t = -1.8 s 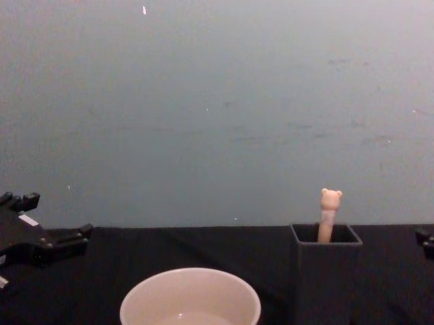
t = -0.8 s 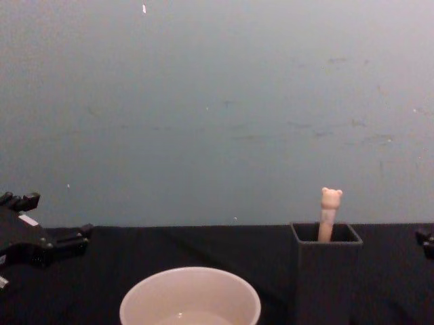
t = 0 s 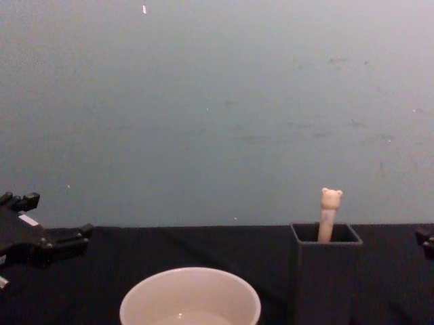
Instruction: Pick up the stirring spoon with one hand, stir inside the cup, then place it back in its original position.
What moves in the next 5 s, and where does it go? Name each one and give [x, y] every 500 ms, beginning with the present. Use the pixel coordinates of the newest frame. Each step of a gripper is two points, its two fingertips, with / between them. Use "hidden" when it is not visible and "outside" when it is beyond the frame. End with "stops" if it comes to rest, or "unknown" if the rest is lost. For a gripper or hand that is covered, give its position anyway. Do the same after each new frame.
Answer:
robot's right gripper: [424, 236]/outside [424, 236]/outside [424, 236]/outside [416, 227]/outside [382, 208]/[423, 188] [347, 213]/[377, 191] [318, 216]/[346, 194] [310, 216]/[335, 195] [309, 221]/[334, 198] [310, 218]/[331, 200] [317, 213]/[327, 204]

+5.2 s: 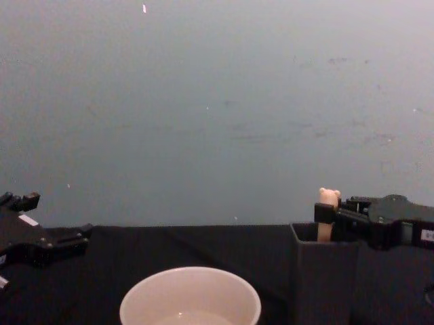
spoon with bear-shaped handle: [322, 257] [321, 249] [329, 191] [330, 145] [298, 146] [247, 176] [224, 207] [200, 232] [190, 253] [186, 265] [210, 272]
robot's right gripper: [321, 211]/[326, 206] [321, 202]/[326, 197] [331, 148]/[337, 144] [342, 73]/[349, 70] [304, 94]/[311, 89] [248, 118]/[256, 112] [219, 155]/[228, 148] [191, 184]/[200, 176] [182, 204]/[191, 196] [177, 218]/[187, 209] [203, 222]/[212, 214]

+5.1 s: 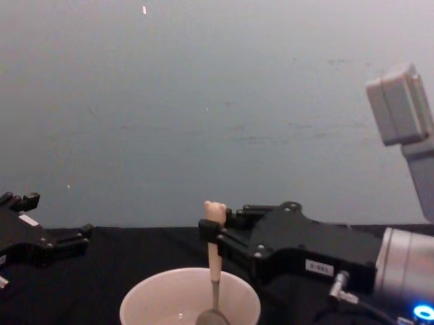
spoon with bear-shaped handle: [215, 274] [184, 290] [195, 286] [205, 281] [206, 280] [182, 282] [188, 266] [211, 262] [211, 267] [191, 266] [191, 264]
robot's right gripper: [206, 227]/[215, 218] [176, 242]/[185, 232] [171, 222]/[181, 213] [200, 217]/[209, 209] [201, 233]/[210, 223] [167, 236]/[177, 227] [178, 215]/[188, 207] [209, 212]/[219, 204] [202, 231]/[211, 222] [166, 230]/[177, 221] [182, 214]/[191, 206]

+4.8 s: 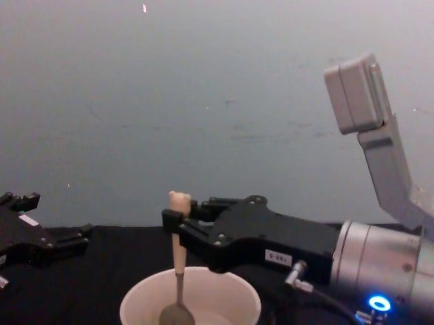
spoon with bear-shaped handle: [179, 266] [206, 263] [215, 275] [196, 290] [193, 274] [196, 259] [206, 255] [208, 257] [222, 213] [254, 163] [297, 122]
robot's right gripper: [170, 218]/[180, 210] [200, 215]/[210, 207] [211, 230]/[220, 221] [179, 241]/[189, 231] [159, 224]/[170, 215] [185, 212]/[195, 204] [198, 208]/[208, 201] [200, 209]/[210, 202] [214, 163]/[224, 158] [243, 100]/[254, 97] [300, 64]/[310, 61]

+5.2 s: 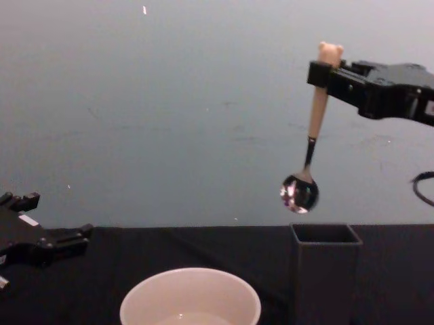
spoon with bear-shaped handle: [314, 128] [325, 158] [326, 190] [324, 222] [322, 242] [321, 255] [321, 255] [326, 257] [332, 257] stops
robot's right gripper: [316, 73]/[326, 69] [328, 108]/[338, 104] [324, 136]/[333, 132] [320, 174]/[329, 170] [317, 198]/[326, 194] [316, 210]/[325, 206] [315, 209]/[325, 204] [303, 212]/[333, 199] [299, 215]/[339, 198] [332, 143]/[378, 133] [383, 187]/outside

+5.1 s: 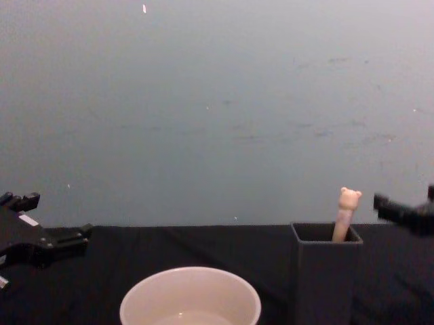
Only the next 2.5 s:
robot's right gripper: [380, 204]/[433, 193] [370, 239]/[421, 226] [371, 236]/[422, 223] stops

